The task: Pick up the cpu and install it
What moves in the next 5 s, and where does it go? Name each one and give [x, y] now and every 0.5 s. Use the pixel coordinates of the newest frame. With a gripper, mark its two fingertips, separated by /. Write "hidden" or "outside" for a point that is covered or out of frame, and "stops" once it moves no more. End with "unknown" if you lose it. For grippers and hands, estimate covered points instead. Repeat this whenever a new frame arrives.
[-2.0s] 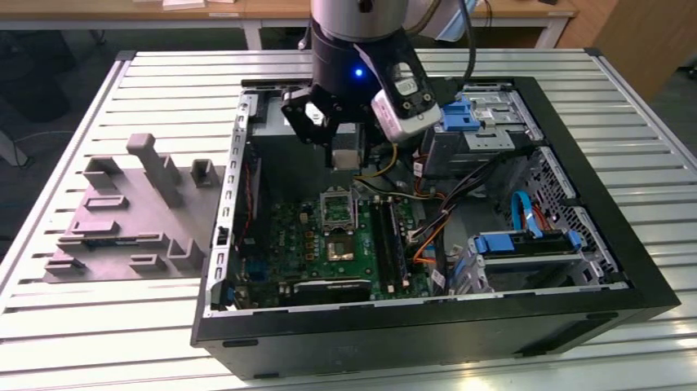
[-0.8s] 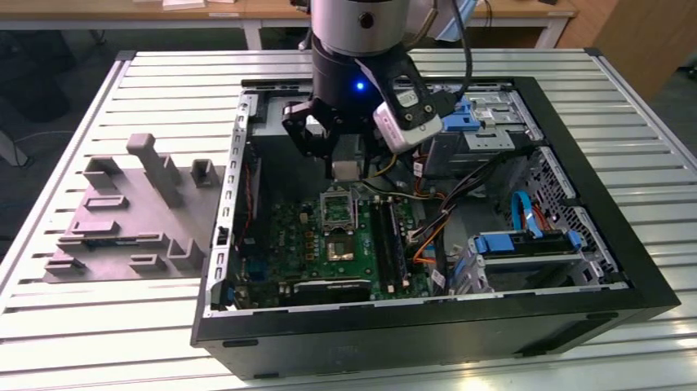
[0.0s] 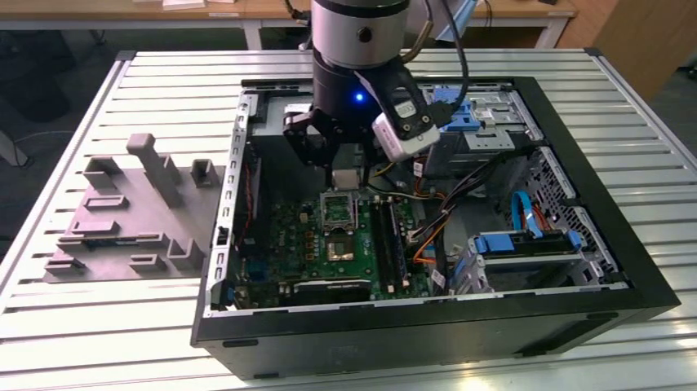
square silver CPU: [345, 178] [345, 184] [345, 190] [345, 195] [345, 199] [345, 203] [344, 208] [344, 213] [344, 217] [344, 221] [343, 225]
gripper: [366, 185]/[336, 187] [366, 191]/[336, 192] [366, 196]/[336, 198] [366, 201]/[336, 202] [365, 204]/[336, 206] [365, 210]/[336, 211] [365, 214]/[336, 216] [364, 219]/[336, 220] [364, 223]/[336, 224] [364, 229]/[336, 231] [364, 232]/[336, 233]

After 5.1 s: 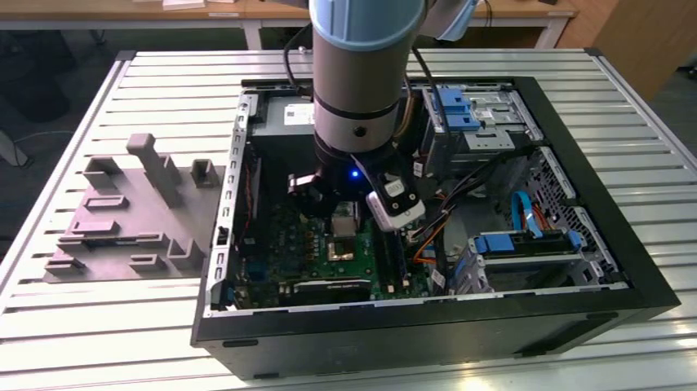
square silver CPU: [343, 226] [343, 229] [343, 232] [342, 235] [342, 238] [341, 240] [341, 242] stops
gripper: [364, 232]/[336, 233] [364, 233]/[336, 235] [363, 236]/[336, 238] [362, 241]/[335, 243] [361, 245]/[335, 246] [361, 245]/[335, 247] [361, 247]/[335, 249] [359, 250]/[333, 251] stops

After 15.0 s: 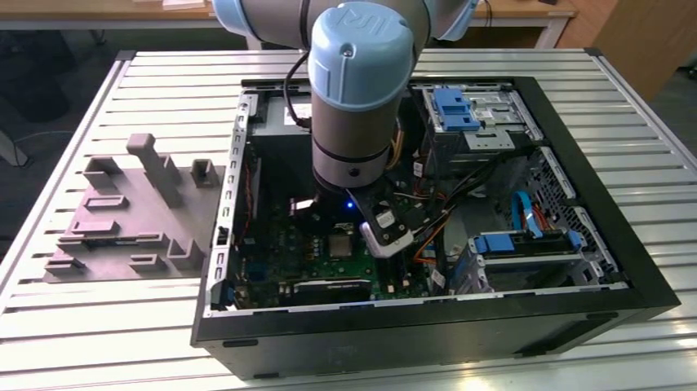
gripper: [360, 247]/[334, 249] [359, 248]/[334, 249] [359, 248]/[334, 250] [359, 248]/[334, 250] [359, 248]/[333, 250] [361, 248]/[331, 250] [361, 245]/[331, 247] [360, 242]/[331, 244] [353, 242]/[338, 243] [347, 242]/[344, 242] [346, 242]/[345, 242]

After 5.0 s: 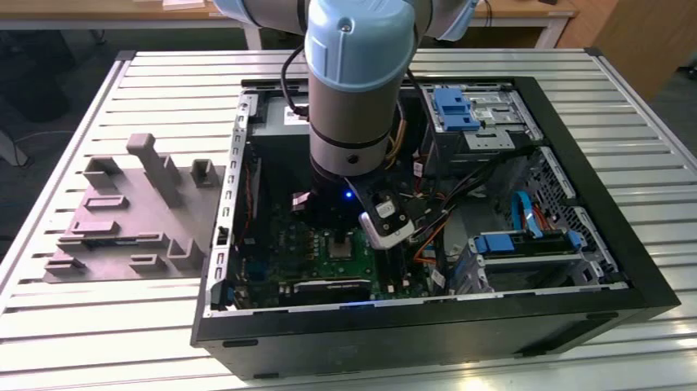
gripper: [346, 242]/[345, 242] [346, 242]/[345, 242] [346, 242]/[345, 242] [346, 241]/[345, 241] [345, 234]/[345, 234] [346, 226]/[345, 226] stops

